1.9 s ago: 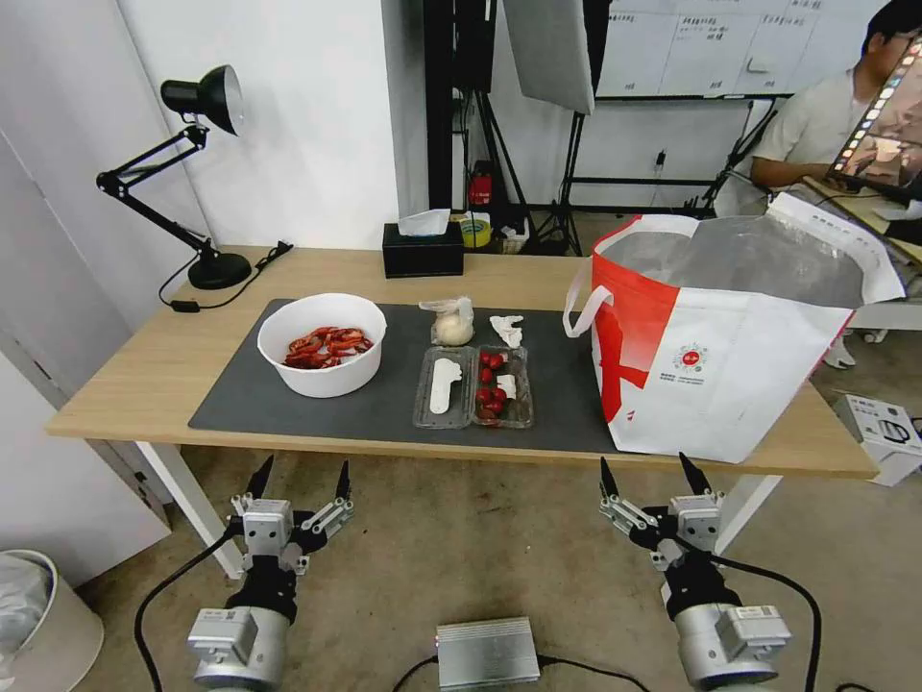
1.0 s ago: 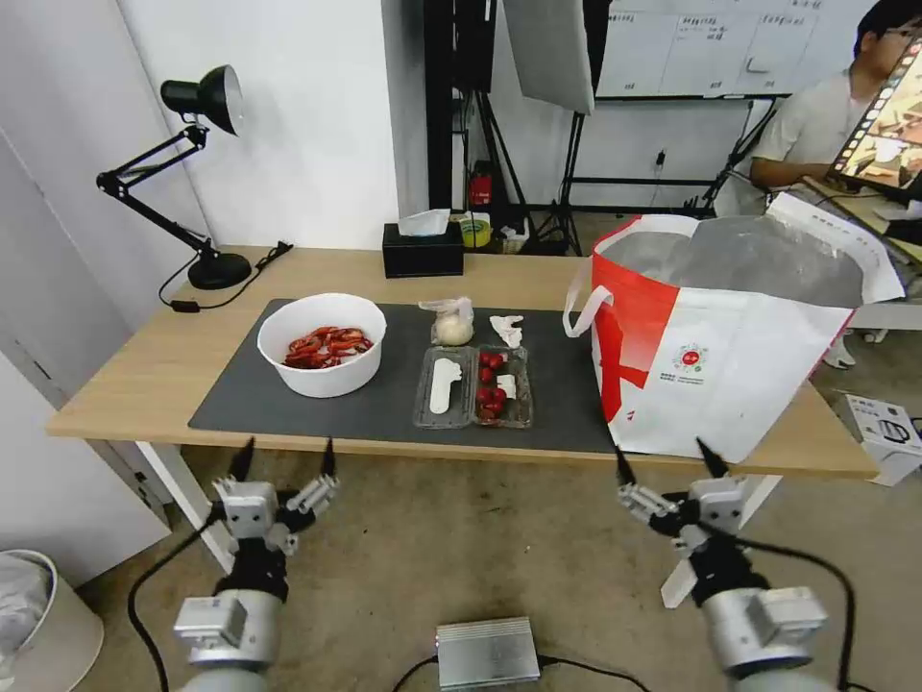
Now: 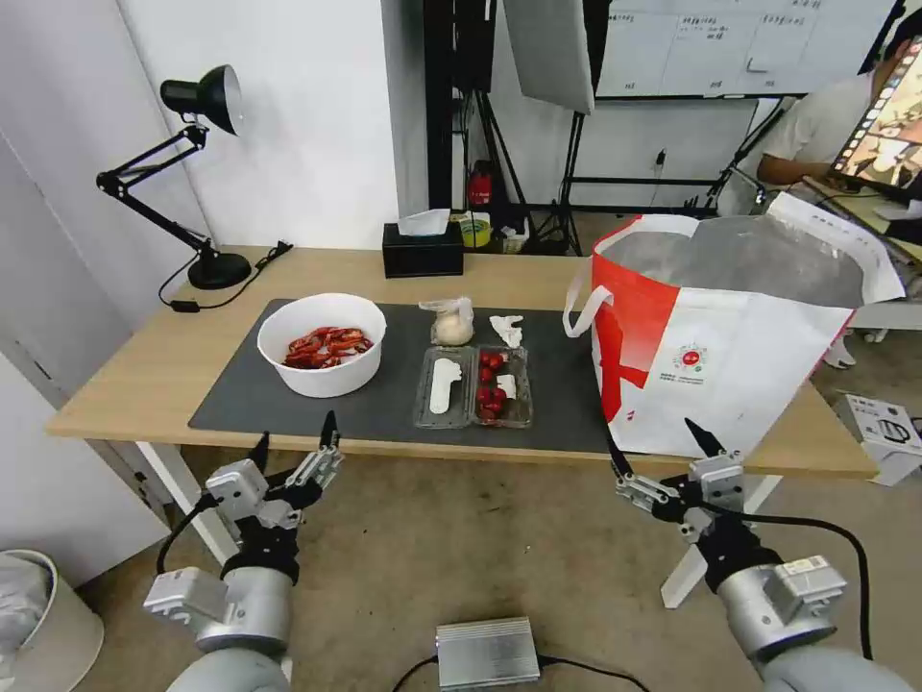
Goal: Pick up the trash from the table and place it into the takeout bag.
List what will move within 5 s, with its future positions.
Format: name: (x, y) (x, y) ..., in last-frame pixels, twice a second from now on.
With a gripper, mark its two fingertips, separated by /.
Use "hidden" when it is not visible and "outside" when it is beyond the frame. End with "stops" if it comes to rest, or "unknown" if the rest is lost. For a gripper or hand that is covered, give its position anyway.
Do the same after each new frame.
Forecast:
robot's left gripper: (259, 437)/(328, 414) (354, 468)/(399, 428) (392, 468)/(427, 420) (422, 459)/(454, 412) (441, 448)/(475, 402) (459, 444)/(495, 400) (464, 442)/(501, 400) (459, 435)/(495, 393) (457, 432)/(493, 390) (453, 429)/(487, 386) (441, 421)/(473, 376)
robot's right gripper: (691, 424)/(612, 441) (686, 435)/(609, 451) (688, 440)/(611, 456) (686, 442)/(610, 458) (685, 446)/(608, 461) (687, 448)/(610, 462) (686, 451)/(610, 464) (683, 451)/(608, 464) (681, 453)/(606, 467) (678, 456)/(604, 469) (672, 460)/(598, 473)

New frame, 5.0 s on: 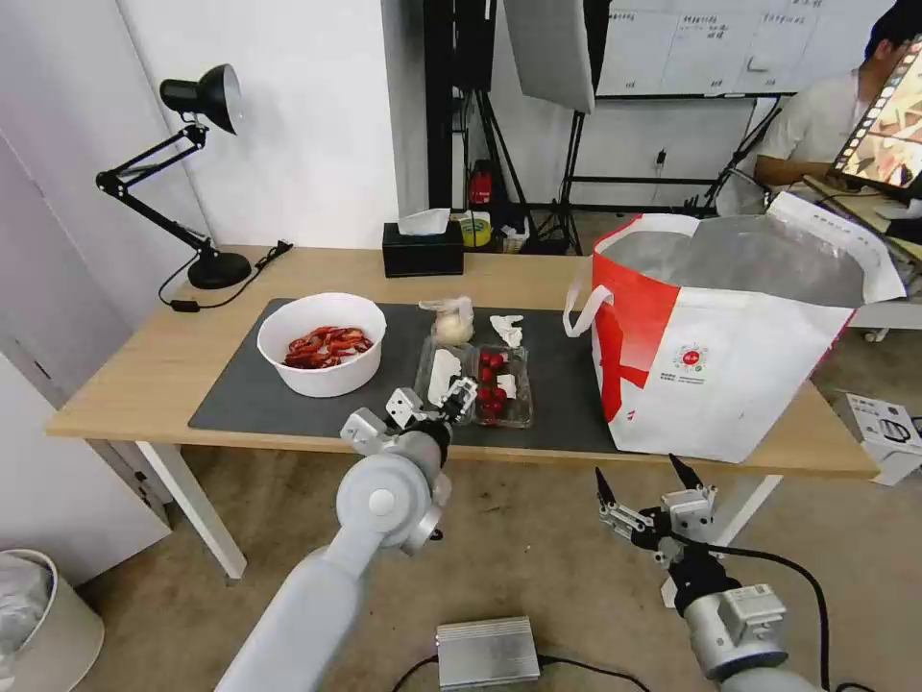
clear plastic clamshell box with cherry tomatoes: (474, 384) (474, 381) (477, 379) (484, 378) (490, 378) (495, 378) (499, 378) stops
robot's left gripper: (441, 421)/(473, 376) (429, 410)/(459, 363) (433, 404)/(462, 357) (441, 394)/(471, 346) (456, 393)/(488, 346) (467, 393)/(501, 347) (486, 391)/(523, 346) (494, 390)/(536, 352) (504, 373)/(532, 363) (519, 380)/(519, 380) (514, 391)/(514, 391)

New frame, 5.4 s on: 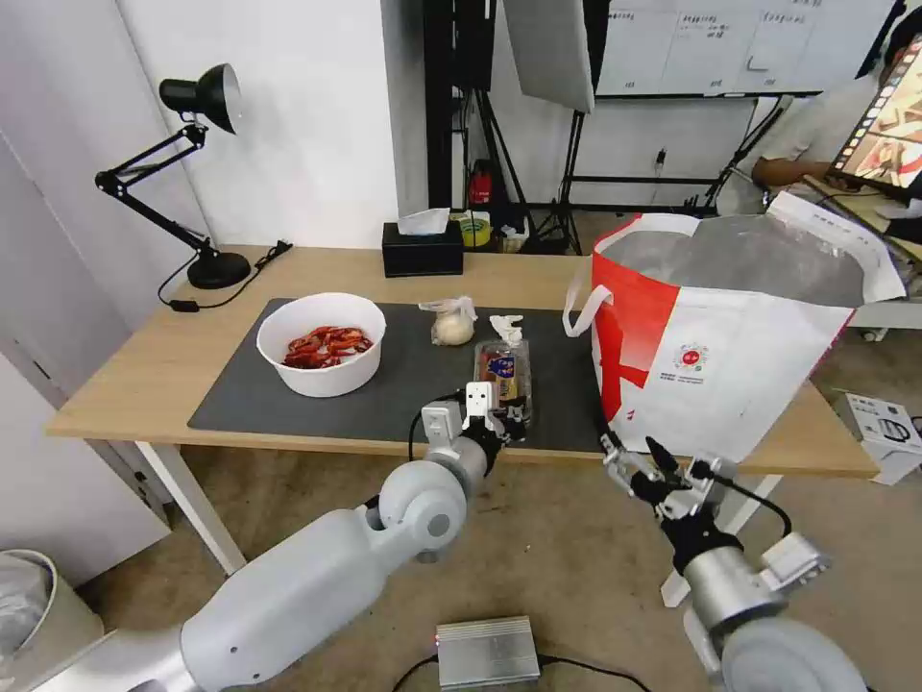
robot's right gripper: (647, 442)/(597, 425) (631, 413)/(602, 380) (625, 407)/(600, 372) (609, 409)/(586, 370) (587, 405)/(565, 367) (578, 387)/(556, 348) (569, 382)/(545, 344) (550, 382)/(524, 344) (530, 380)/(502, 343) (524, 381)/(494, 344) (522, 381)/(493, 344)

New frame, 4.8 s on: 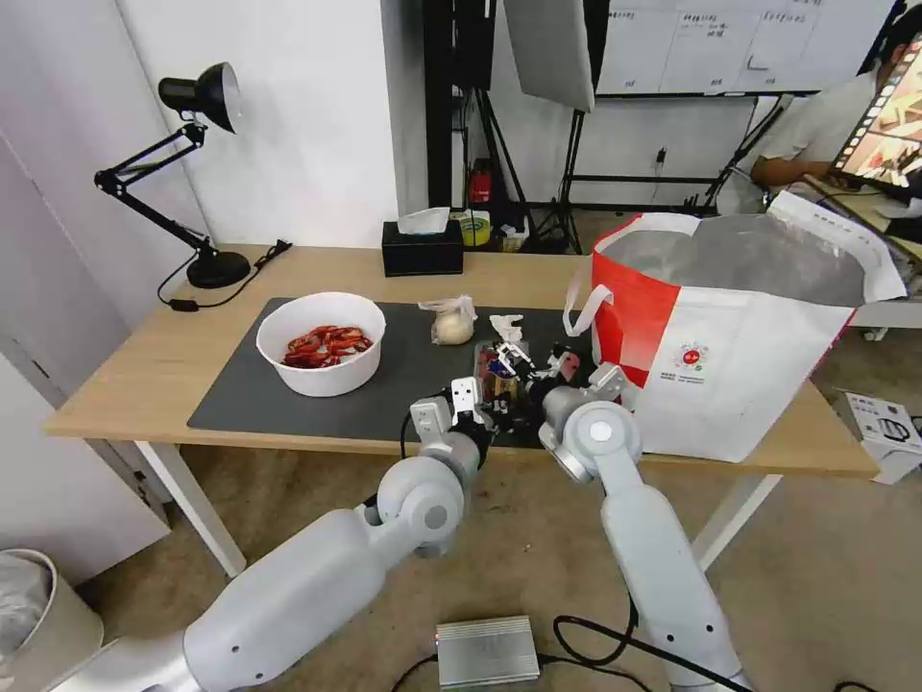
clear plastic clamshell box with cherry tomatoes: (501, 385) (499, 384) (496, 383) (495, 385) (492, 383) (486, 380) (489, 366) (497, 345) (505, 323) (537, 273) (613, 214)
robot's left gripper: (508, 393)/(508, 393) (507, 392)/(507, 392) (509, 390)/(509, 390) (507, 388)/(508, 388) (499, 386)/(499, 386) (459, 385)/(486, 380) (409, 394)/(461, 384) (391, 397)/(443, 386) (370, 401)/(422, 388) stops
robot's right gripper: (524, 382)/(494, 344) (519, 382)/(492, 349) (516, 374)/(506, 360) (515, 371)/(515, 371) (512, 370)/(512, 370) (509, 368)/(509, 368) (503, 353)/(502, 353) (502, 333)/(502, 333) (514, 313)/(514, 313) (557, 248)/(557, 248) (641, 188)/(640, 188)

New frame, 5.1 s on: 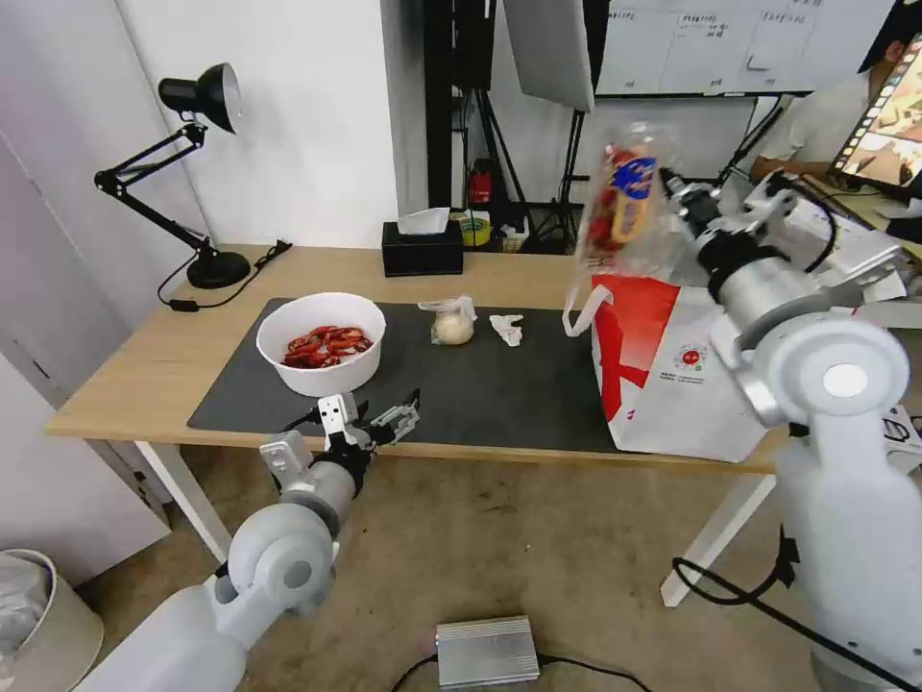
clear plastic clamshell box with cherry tomatoes: (628, 202) (705, 190) (716, 208) (710, 219) hidden hidden hidden hidden hidden hidden hidden
robot's left gripper: (365, 405)/(418, 391) (369, 410)/(422, 395) (372, 412)/(424, 397) (371, 411)/(424, 395) (369, 407)/(422, 392) (367, 406)/(420, 391) (360, 402)/(414, 390) (341, 396)/(397, 396) (319, 402)/(377, 412) (298, 406)/(358, 416) (296, 412)/(356, 422)
robot's right gripper: (660, 176)/(660, 176) (741, 165)/(741, 165) (750, 185)/(750, 185) (732, 205)/(725, 200) (748, 227)/(708, 193) (742, 218)/(696, 177) (655, 216)/(606, 202) (613, 332)/(555, 344) (624, 396)/(563, 409) (622, 435)/(561, 446) (624, 454)/(563, 463)

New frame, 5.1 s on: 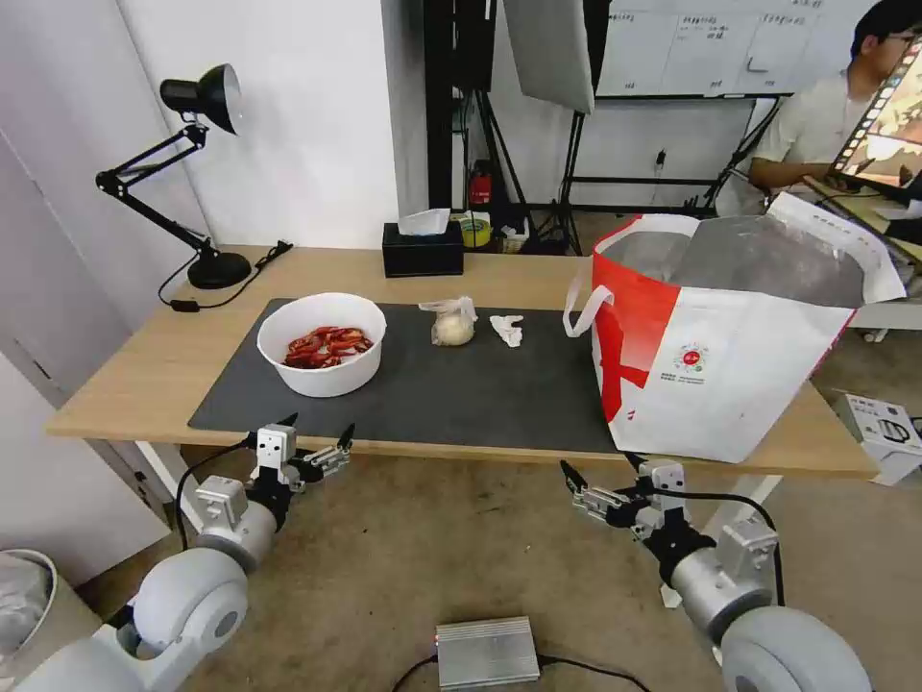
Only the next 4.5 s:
robot's right gripper: (625, 456)/(563, 465) (634, 453)/(571, 463) (631, 452)/(568, 462) (607, 435)/(549, 444) (566, 404)/(515, 409) (568, 357)/(515, 365) (533, 356)/(477, 365) (546, 326)/(490, 340) (550, 326)/(494, 339) (540, 325)/(484, 335)

